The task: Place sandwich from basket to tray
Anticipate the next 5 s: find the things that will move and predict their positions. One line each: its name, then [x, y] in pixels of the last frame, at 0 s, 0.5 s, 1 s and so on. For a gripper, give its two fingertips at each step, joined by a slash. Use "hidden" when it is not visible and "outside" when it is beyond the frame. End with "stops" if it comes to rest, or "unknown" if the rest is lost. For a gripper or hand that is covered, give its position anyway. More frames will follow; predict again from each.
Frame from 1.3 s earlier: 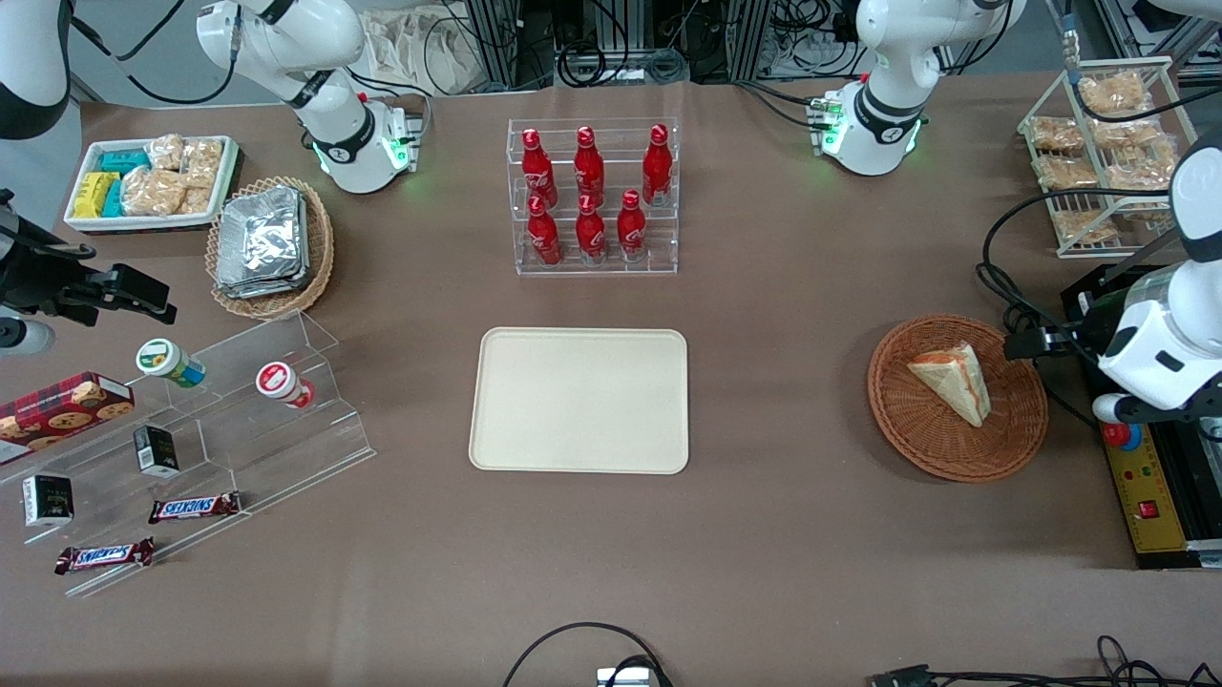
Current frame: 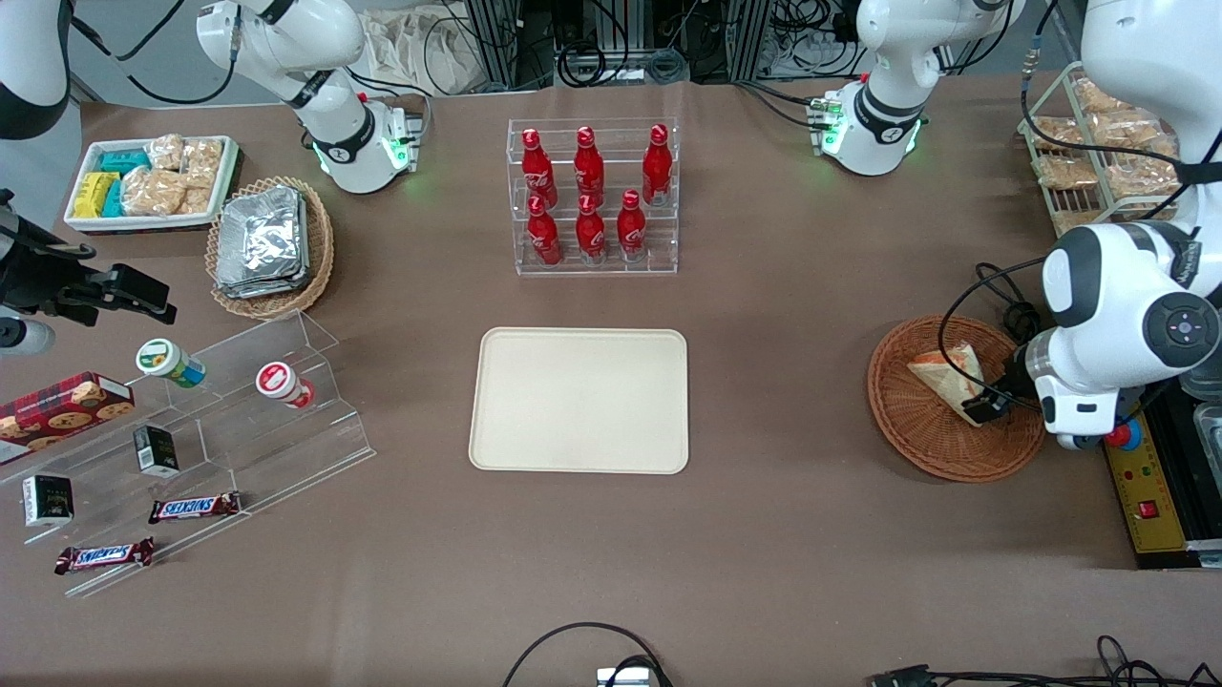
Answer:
wrapped triangular sandwich: [955, 380] [955, 380] [955, 380] [967, 388] [919, 386] hidden hidden hidden hidden [659, 406] [659, 406]
gripper: [970, 406]/[1006, 366] [952, 391]/[983, 352] [951, 387]/[974, 351] [964, 389]/[975, 374] [941, 377]/[951, 370] [764, 355]/[776, 354] [672, 382]/[683, 383] [660, 400]/[677, 400] [633, 407]/[685, 404] [712, 429]/[771, 412] [831, 386]/[894, 371]

